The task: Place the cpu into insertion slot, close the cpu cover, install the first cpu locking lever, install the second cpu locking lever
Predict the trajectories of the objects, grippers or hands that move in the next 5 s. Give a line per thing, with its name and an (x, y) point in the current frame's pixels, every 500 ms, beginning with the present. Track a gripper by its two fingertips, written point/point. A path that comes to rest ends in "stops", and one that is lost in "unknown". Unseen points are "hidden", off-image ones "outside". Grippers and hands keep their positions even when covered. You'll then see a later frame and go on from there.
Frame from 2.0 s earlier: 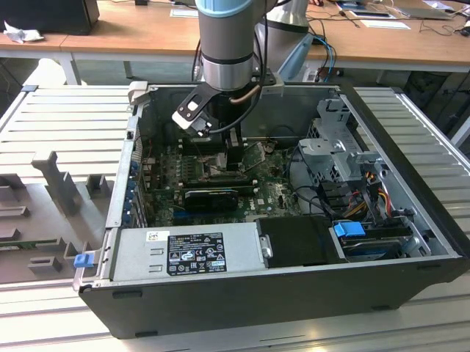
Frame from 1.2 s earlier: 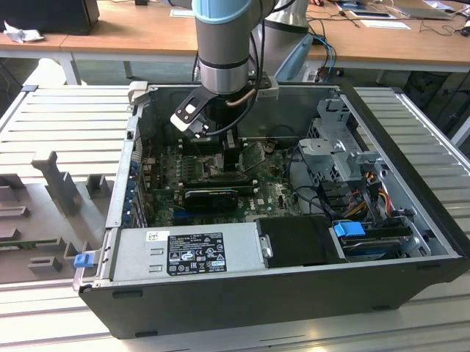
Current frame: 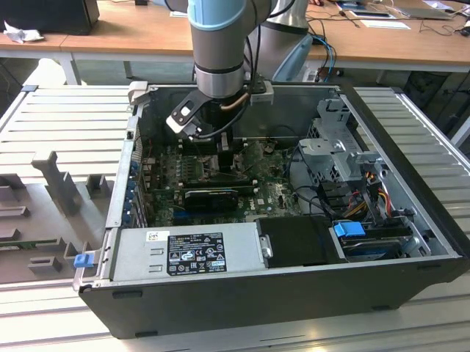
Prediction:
gripper: (225, 173)/(223, 158) (225, 174)/(223, 159) (224, 175)/(223, 160) (224, 176)/(223, 161) (224, 177)/(223, 160) (224, 176)/(223, 159) (224, 174)/(223, 157) (224, 169)/(223, 159) (223, 163)/(223, 162) stops

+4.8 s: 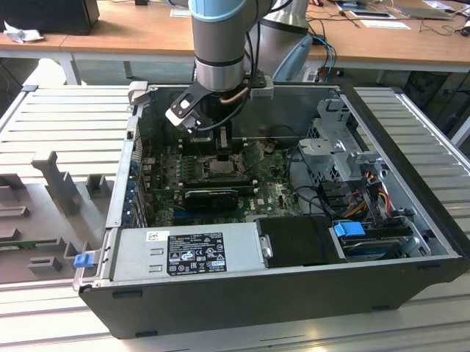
gripper: (223, 161)/(223, 161) (224, 160)/(224, 160) (226, 161)/(226, 160) (226, 158)/(226, 158) (226, 155)/(226, 155) (227, 155)/(227, 155) (227, 152)/(227, 152) (229, 150)/(229, 149) (231, 148)/(231, 148) (231, 147)/(231, 147) (235, 147)/(235, 147)

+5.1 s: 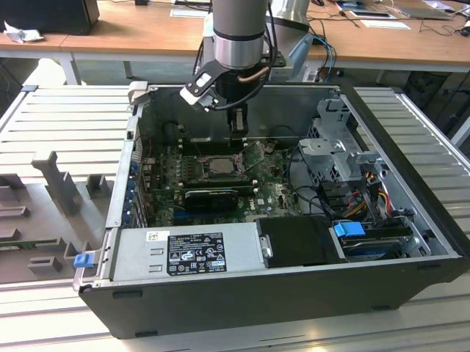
gripper: (235, 147)/(235, 147) (239, 146)/(239, 145) (243, 145)/(243, 145) (246, 145)/(246, 145) (248, 145)/(248, 145) (250, 145)/(250, 145) (255, 145)/(255, 145) (259, 145)/(259, 145) (262, 145)/(262, 144) stops

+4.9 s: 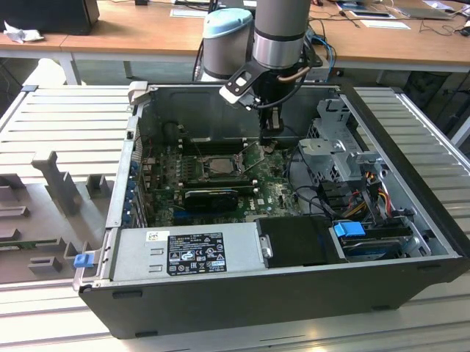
metal CPU socket cover: (251, 156) (251, 156) (251, 156) (251, 156) (251, 156) (249, 156) (248, 155) (247, 155) (245, 154) (244, 154) (241, 153)
gripper: (265, 146)/(265, 145) (267, 147)/(267, 147) (271, 148)/(271, 147) (271, 151)/(271, 151) (270, 152)/(270, 151) (267, 152)/(267, 151) (263, 152)/(263, 152) (262, 152)/(262, 152) (259, 152)/(259, 152) (255, 152)/(255, 152) (251, 152)/(251, 152)

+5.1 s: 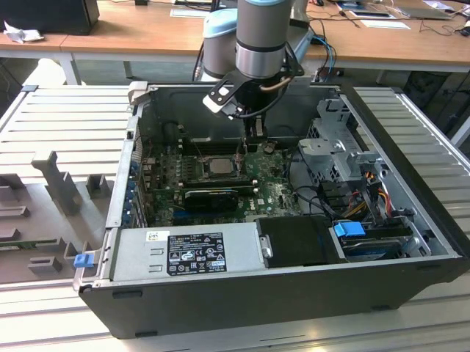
metal CPU socket cover: (241, 153) (234, 158) (226, 162) (222, 165) stops
gripper: (250, 152)/(250, 152) (245, 152)/(245, 152) (241, 153)/(241, 152) (239, 156)/(239, 156) (231, 158)/(231, 158) (224, 158)/(224, 158) (221, 158)/(221, 158) (220, 157)/(220, 156) (220, 155)/(220, 155) stops

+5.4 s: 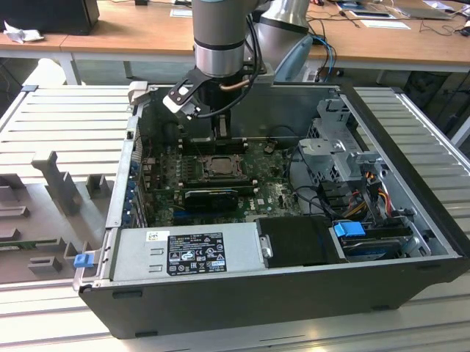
gripper: (221, 152)/(220, 152) (221, 151)/(221, 151) (221, 149)/(221, 149) (221, 148)/(221, 148) (221, 145)/(221, 144) (221, 142)/(221, 141) (221, 139)/(221, 139) (221, 137)/(221, 137) (222, 133)/(222, 133) stops

